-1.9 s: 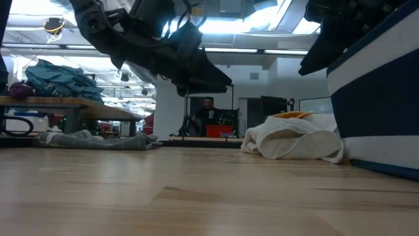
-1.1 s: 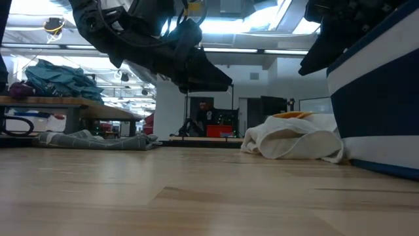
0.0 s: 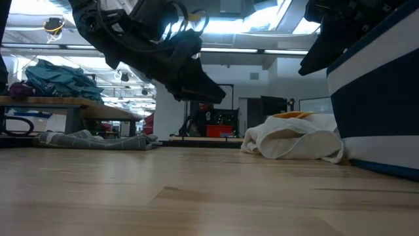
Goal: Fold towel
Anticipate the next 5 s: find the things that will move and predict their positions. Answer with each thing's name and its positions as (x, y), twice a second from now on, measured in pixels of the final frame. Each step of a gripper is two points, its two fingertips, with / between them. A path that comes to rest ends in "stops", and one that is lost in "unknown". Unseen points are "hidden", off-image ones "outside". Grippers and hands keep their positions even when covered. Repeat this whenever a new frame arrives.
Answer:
white checked towel: (295, 136) (295, 136) (295, 136) (295, 136) (295, 136) (295, 136) (296, 136) (284, 129) (264, 118) (244, 106) (229, 98)
robot's left gripper: (221, 100)/(224, 96) (232, 79)/(229, 72) (248, 100)/(249, 94) (266, 118)/(270, 118) (256, 130)/(262, 134) (259, 132)/(265, 136) (263, 141)/(272, 147) (267, 142)/(267, 143) (256, 87)/(256, 87) (224, 36)/(224, 36) (208, 3)/(208, 3)
robot's right gripper: (300, 68)/(298, 75) (298, 68)/(297, 75) (297, 68)/(297, 74) (297, 67)/(296, 74) (294, 63)/(293, 70) (294, 62)/(293, 70) (293, 62)/(293, 69) (294, 62)/(293, 69) (293, 62)/(293, 69) (273, 35)/(274, 45) (251, 27)/(253, 34)

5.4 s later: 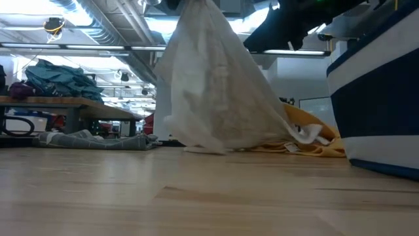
white checked towel: (219, 93) (202, 95) (198, 96) (198, 100) (198, 102) (198, 102) (200, 99) (206, 91) (236, 83) (262, 77) (254, 68)
robot's left gripper: outside outside outside outside outside (209, 1)/(209, 1) outside (191, 10)/(195, 14) (179, 44)/(185, 44) (197, 69)/(202, 63) (220, 77)/(224, 66)
robot's right gripper: (243, 46)/(247, 50) (251, 65)/(256, 65) (238, 42)/(244, 46) outside/(229, 2) outside/(211, 5) outside/(210, 6) (210, 4)/(211, 5) outside outside outside outside

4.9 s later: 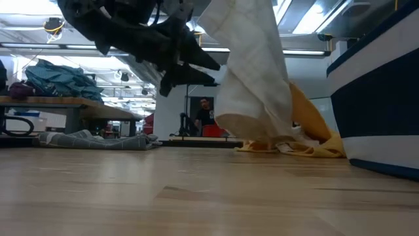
white checked towel: (254, 68) (252, 69) (252, 69) (252, 69) (251, 69) (248, 69) (245, 68) (242, 68) (240, 68) (238, 70) (228, 89)
yellow towel: (303, 128) (305, 125) (306, 125) (305, 125) (304, 126) (303, 129) (302, 130) (300, 132) (299, 134) (297, 136) (296, 137)
robot's left gripper: (215, 79)/(219, 68) (230, 71)/(234, 59) (228, 93)/(233, 87) (230, 93)/(237, 88) (249, 100)/(258, 94) (245, 99)/(254, 93) (246, 93)/(255, 87) (237, 98)/(247, 93) (247, 97)/(248, 97) (249, 75)/(249, 75) (195, 99)/(195, 99)

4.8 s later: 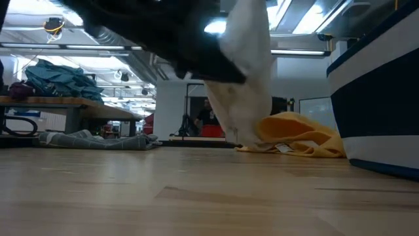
white checked towel: (240, 80) (209, 102) (212, 113) (213, 113) (199, 114) (175, 112) (144, 109) (122, 111) stops
robot's left gripper: (240, 81)/(240, 81) (140, 119)/(140, 119) (136, 128)/(135, 132) (129, 154)/(127, 164) (98, 144)/(97, 144) (64, 91)/(64, 91) (23, 45)/(22, 45) outside outside outside outside
robot's right gripper: outside (240, 6)/(240, 6) (226, 30)/(227, 30) (224, 27)/(224, 27) (223, 27)/(223, 27) (222, 29)/(222, 29) (215, 18)/(219, 25) outside/(196, 6) (174, 72)/(178, 75) (181, 97)/(190, 104) (184, 117)/(193, 123)

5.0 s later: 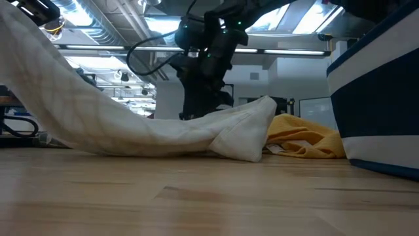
white checked towel: (119, 111) (119, 111) (124, 113) (136, 116) (147, 119) (159, 92) (171, 65) (157, 46) (169, 52) (175, 56) (172, 52)
yellow towel: (296, 137) (296, 137) (296, 137) (296, 137) (296, 137) (290, 138) (284, 138) (280, 138) stops
robot's left gripper: outside outside outside outside (65, 42)/(65, 42) (101, 21)/(101, 21) outside outside outside outside outside
robot's right gripper: (184, 117)/(193, 123) (186, 125)/(196, 129) (185, 134)/(195, 138) (184, 145)/(185, 145) (172, 119)/(173, 119) (184, 35)/(184, 35) outside outside outside outside outside

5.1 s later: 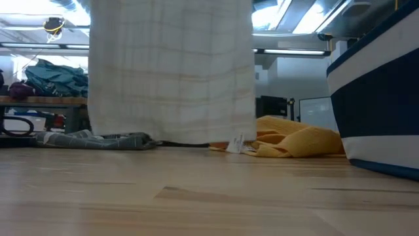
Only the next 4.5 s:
white checked towel: (172, 50) (187, 59) (191, 61) (189, 61) (182, 59) (183, 67) (202, 94) (209, 118) stops

